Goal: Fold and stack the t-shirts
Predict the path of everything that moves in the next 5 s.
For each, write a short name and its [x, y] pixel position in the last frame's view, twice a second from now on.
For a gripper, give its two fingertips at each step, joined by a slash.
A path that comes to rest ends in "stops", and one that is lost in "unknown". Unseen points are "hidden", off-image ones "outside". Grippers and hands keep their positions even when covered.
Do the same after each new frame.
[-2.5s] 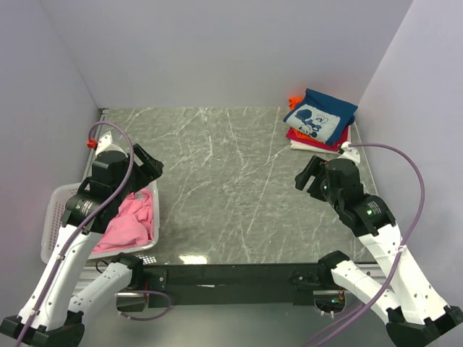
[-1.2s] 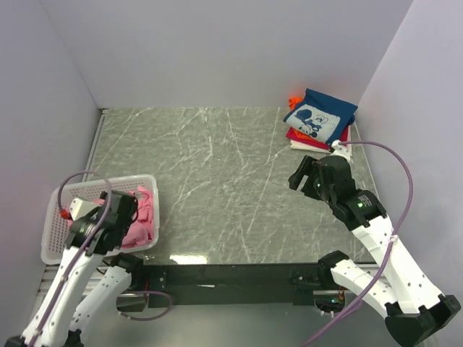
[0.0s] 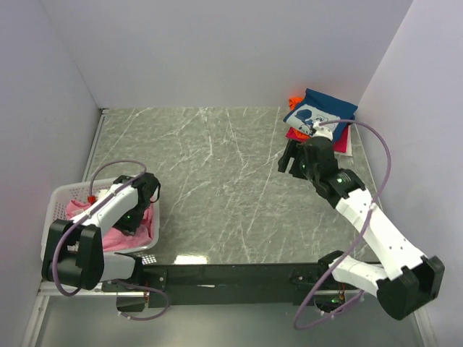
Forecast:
pink t-shirt: [116, 222] [120, 210] [132, 170] [186, 140] [208, 160] [213, 181] [213, 181] [213, 181] [213, 181] [213, 181] [215, 173]
robot's left gripper: [126, 234]/[130, 224] [127, 198]/[127, 198] [123, 134]/[123, 134] [167, 76]/[168, 74] [162, 150]/[180, 132] [168, 170]/[187, 157] [176, 179]/[194, 168] [175, 182]/[192, 170] [172, 189]/[189, 176] [172, 191]/[189, 177] [173, 191]/[191, 180]
robot's right gripper: [280, 161]/[300, 166] [273, 151]/[290, 155] [279, 156]/[292, 160] [289, 161]/[306, 166] [292, 163]/[314, 170] [259, 191]/[274, 191] [244, 219]/[256, 217] [240, 226]/[251, 224] [241, 225]/[250, 223] [243, 228]/[243, 228] [264, 172]/[264, 172]

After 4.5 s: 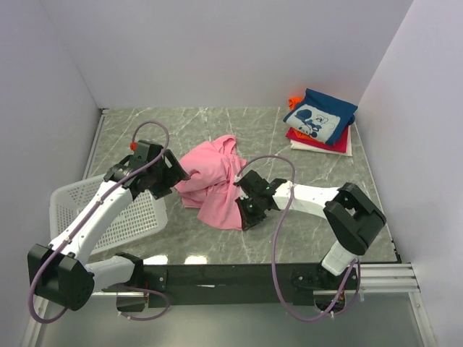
pink t-shirt: [213, 181] [215, 173] [247, 171] [247, 173] [247, 173] [249, 172] [252, 171] [256, 171] stops
robot's left gripper: [172, 191]/[189, 177] [173, 191]/[191, 180] [191, 197]/[210, 192] [187, 204]/[202, 200] [188, 207]/[200, 204] [196, 198]/[196, 198] [176, 166]/[176, 166] [185, 168]/[185, 168] [176, 174]/[190, 169] [177, 185]/[184, 182] [179, 193]/[185, 191]
robot's right gripper: [243, 228]/[243, 228] [264, 172]/[264, 172] [325, 165]/[325, 165] [325, 175]/[325, 175] [324, 178]/[324, 178] [324, 177]/[324, 177] [347, 164]/[347, 164] [354, 165]/[354, 165] [349, 171]/[349, 171] stops

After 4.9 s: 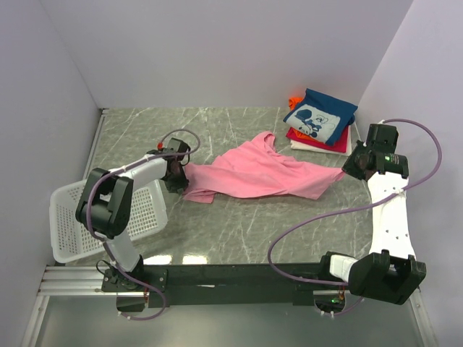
pink t-shirt: [258, 171] [259, 172] [259, 173] [259, 173] [259, 173] [257, 170] [241, 152] [255, 129] [260, 148] [254, 139] [280, 97]
robot's left gripper: [178, 191]/[184, 189] [185, 195]/[191, 193] [185, 196]/[192, 193] [187, 196]/[188, 196] [183, 186]/[183, 186] [176, 174]/[176, 174] [170, 114]/[170, 114] [122, 90]/[122, 90] [126, 84]/[126, 84] [153, 76]/[153, 76] [118, 71]/[118, 71]
robot's right gripper: [347, 171]/[347, 171] [344, 170]/[344, 170] [343, 171]/[343, 171] [343, 171]/[343, 171] [342, 171]/[342, 171] [341, 169]/[341, 169] [354, 114]/[354, 114] [391, 73]/[391, 73] [393, 55]/[393, 55] [369, 56]/[369, 56] [411, 28]/[411, 28]

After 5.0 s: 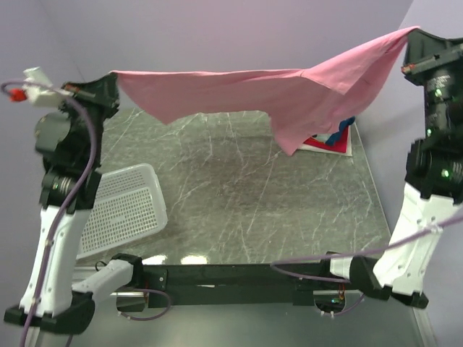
pink t-shirt: [282, 94] [276, 143] [264, 171] [259, 188] [259, 187] [259, 187] [259, 185] [260, 180] [263, 177] stops
robot's left gripper: [114, 72]/[114, 72] [84, 90]/[84, 90] [138, 95]/[138, 95] [175, 120]/[185, 112] [181, 140]/[196, 129] [189, 166]/[204, 157] [191, 169]/[205, 159] [195, 154]/[209, 145] [203, 139]/[217, 132] [200, 143]/[214, 136] [196, 157]/[210, 149]
robot's right gripper: [416, 27]/[416, 27] outside [405, 35]/[405, 35] [319, 98]/[335, 108] [313, 109]/[332, 119] [295, 164]/[312, 173] [290, 179]/[306, 189] [291, 167]/[306, 177] [296, 153]/[311, 164] [293, 153]/[309, 163] [279, 178]/[296, 186]

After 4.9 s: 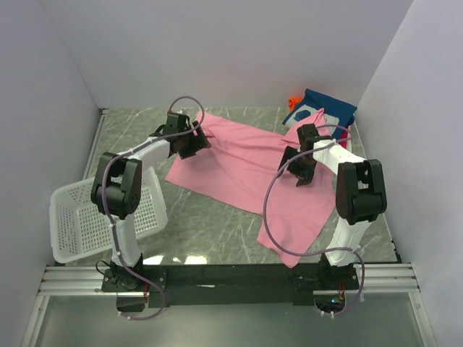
pink t-shirt: [265, 176] [265, 174] [268, 169] [269, 163] stops
robot's left gripper: [196, 153]/[210, 146] [197, 160]/[211, 152] [204, 149]/[217, 141] [208, 142]/[221, 135] [175, 158]/[188, 149] [172, 164]/[179, 159] [173, 168]/[180, 163] [180, 164]/[180, 164] [183, 164]/[183, 164] [182, 171]/[182, 171] [182, 173]/[182, 173]
robot's right gripper: [279, 176]/[296, 184] [280, 178]/[297, 186] [284, 170]/[300, 179] [287, 156]/[302, 165] [287, 152]/[302, 161] [287, 153]/[302, 162] [287, 153]/[302, 162] [288, 153]/[302, 161] [281, 180]/[298, 188] [291, 220]/[306, 229] [296, 229]/[309, 238]

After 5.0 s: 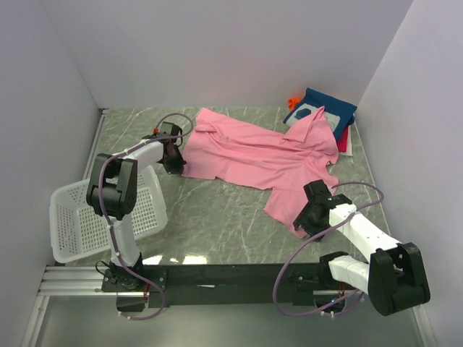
pink t-shirt: [269, 162] [269, 162] [268, 165] [264, 168] [261, 172] [261, 171] [262, 166] [262, 159] [262, 156] stops
robot's left gripper: [181, 173]/[181, 173] [180, 172]/[180, 172] [179, 164]/[179, 164] [168, 169]/[168, 169] [163, 175]/[163, 175] [168, 169]/[168, 169] [176, 156]/[176, 156] [183, 142]/[183, 142] [186, 132]/[186, 132] stops
robot's right gripper: [297, 229]/[308, 238] [301, 234]/[301, 234] [305, 234]/[305, 234] [307, 243]/[307, 243] [307, 244]/[307, 244] [300, 223]/[300, 223] [309, 195]/[309, 195] [315, 172]/[315, 172] [321, 163]/[321, 163] [326, 161]/[326, 161] [329, 162]/[329, 162]

